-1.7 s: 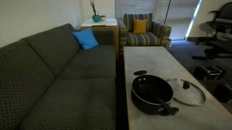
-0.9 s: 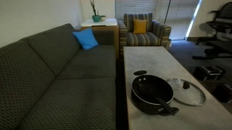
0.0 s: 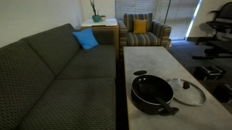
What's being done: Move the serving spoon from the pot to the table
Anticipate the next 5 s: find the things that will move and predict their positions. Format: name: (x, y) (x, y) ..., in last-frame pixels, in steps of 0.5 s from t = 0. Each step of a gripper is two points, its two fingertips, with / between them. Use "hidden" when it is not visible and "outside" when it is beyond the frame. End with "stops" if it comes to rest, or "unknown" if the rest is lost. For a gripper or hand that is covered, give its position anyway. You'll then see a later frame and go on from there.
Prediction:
gripper: outside outside outside outside outside outside outside outside (198, 28)/(184, 23) (188, 47)/(173, 45) (187, 50)/(171, 49)

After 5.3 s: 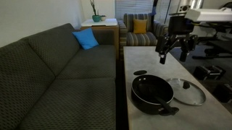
gripper: (181, 61)/(163, 63) (178, 81)/(159, 84) (178, 90)/(160, 92) (178, 89)/(160, 91) (178, 92)/(161, 94) (177, 97)/(159, 100) (177, 105)/(160, 109) (176, 109)/(159, 114) (176, 109)/(159, 114) (174, 108)/(157, 113) (175, 103)/(158, 109)

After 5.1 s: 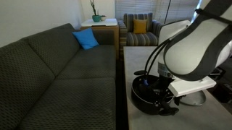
black serving spoon: (156, 98) (156, 98) (157, 98) (157, 97) (158, 95) (158, 92) (167, 92) (180, 102) (192, 105) (192, 108) (191, 111)
gripper: (175, 104)/(159, 109) (175, 106)/(160, 110) (170, 109)/(165, 110) (170, 109)/(165, 110) (169, 106)/(163, 108) (173, 102)/(167, 105) (183, 101)/(177, 104) (203, 109)/(199, 114) (228, 114)/(226, 121) (226, 116)/(228, 124) (226, 116)/(228, 123)

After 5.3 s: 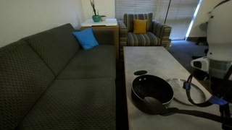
black serving spoon: (191, 113) (180, 107) (170, 101) (172, 109) (175, 119) (180, 128) (176, 124) (171, 119) (168, 116) (169, 118) (169, 119)
black two-handled pot: (152, 94) (152, 94) (152, 93) (152, 93) (152, 93) (152, 93) (151, 91) (151, 89) (150, 87) stops
gripper: (224, 120)/(226, 127) (215, 119)/(217, 126) (197, 108)/(198, 114) (197, 119)/(200, 126) (211, 127)/outside outside (210, 126)/outside (196, 127)/outside (193, 125)/outside (198, 127)/outside (196, 129)/outside

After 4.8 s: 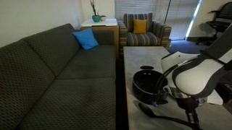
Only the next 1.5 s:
black serving spoon: (170, 118) (167, 121) (165, 122) (165, 122)
gripper: (198, 129)/outside (195, 129)/outside (192, 124)/outside (195, 124)/outside

